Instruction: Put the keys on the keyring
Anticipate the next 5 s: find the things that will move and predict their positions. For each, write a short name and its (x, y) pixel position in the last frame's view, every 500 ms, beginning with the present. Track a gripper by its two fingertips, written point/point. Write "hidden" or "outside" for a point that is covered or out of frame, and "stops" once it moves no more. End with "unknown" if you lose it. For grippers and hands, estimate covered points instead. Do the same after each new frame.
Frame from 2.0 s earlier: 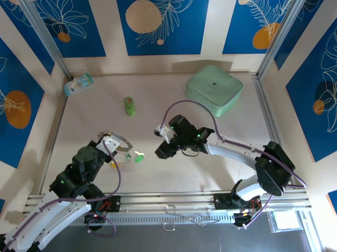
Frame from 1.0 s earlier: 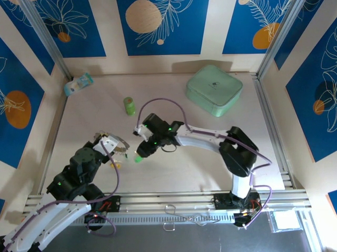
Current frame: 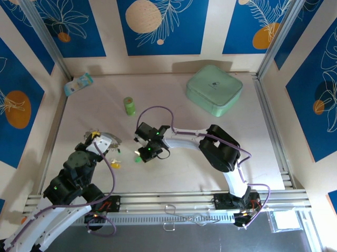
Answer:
large metal keyring with keys: (106, 143) (108, 144) (111, 144) stops
robot's left gripper: (97, 132)/(97, 133) (99, 133)/(100, 133) (104, 134)/(105, 134) stops
robot's right gripper: (145, 158)/(145, 158) (157, 159)/(158, 159) (167, 161)/(167, 161) (163, 160)/(169, 157) (165, 153)/(171, 150) (155, 154)/(162, 151) (143, 158)/(148, 156) (142, 157)/(145, 156) (143, 157)/(145, 157) (142, 156)/(144, 156) (145, 156)/(146, 156)

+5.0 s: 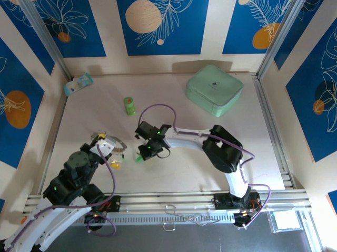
large metal keyring with keys: (111, 145) (128, 151) (146, 160) (153, 161) (152, 161) (152, 161) (151, 161) (153, 161) (155, 162) stops
key with green tag: (140, 157) (153, 153) (165, 154) (158, 158) (155, 157) (153, 156) (153, 156) (155, 157) (156, 157) stops
robot's left gripper: (104, 135)/(104, 135) (125, 142)/(125, 142) (144, 152)/(144, 152) (150, 153)/(150, 153) (150, 153)/(150, 154) (150, 154)/(150, 154) (149, 153)/(149, 154) (151, 153)/(151, 154) (154, 153)/(154, 154) stops
robot's right gripper: (145, 156)/(145, 156) (160, 148)/(160, 148) (167, 151)/(167, 151) (158, 157)/(158, 157) (156, 156)/(156, 155) (156, 154)/(156, 153) (155, 153)/(155, 152) (162, 152)/(164, 147) (160, 160)/(159, 154) stops

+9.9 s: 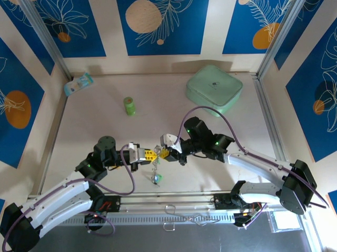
robot's right gripper: (161, 156)/(161, 156) (164, 161)/(163, 154) (163, 161)/(162, 153) (160, 160)/(159, 155) (159, 156)/(159, 156) (160, 153)/(160, 153) (159, 155)/(159, 155) (166, 157)/(166, 148) (166, 157)/(166, 150) (163, 157)/(163, 151) (164, 155)/(164, 154)

